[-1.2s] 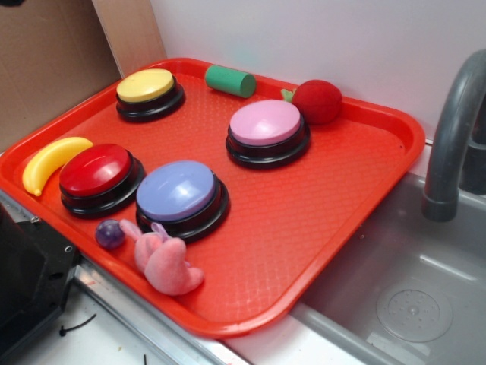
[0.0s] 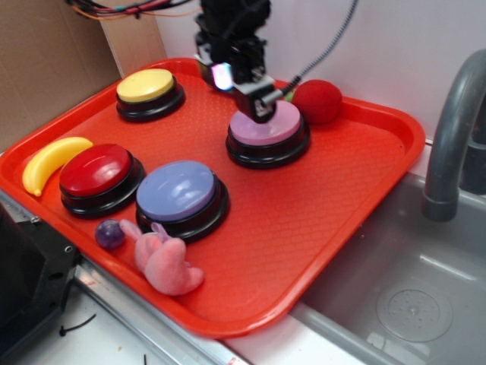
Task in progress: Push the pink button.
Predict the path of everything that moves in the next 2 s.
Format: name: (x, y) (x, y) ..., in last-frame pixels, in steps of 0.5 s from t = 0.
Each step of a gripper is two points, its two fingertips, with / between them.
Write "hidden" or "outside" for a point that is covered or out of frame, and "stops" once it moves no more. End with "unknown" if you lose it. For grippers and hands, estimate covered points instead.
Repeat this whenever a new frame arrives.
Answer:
robot's right gripper: (231, 94)/(263, 117) (256, 111)/(285, 137) (229, 93)/(258, 120) (203, 59)/(235, 85) (179, 43)/(213, 68)

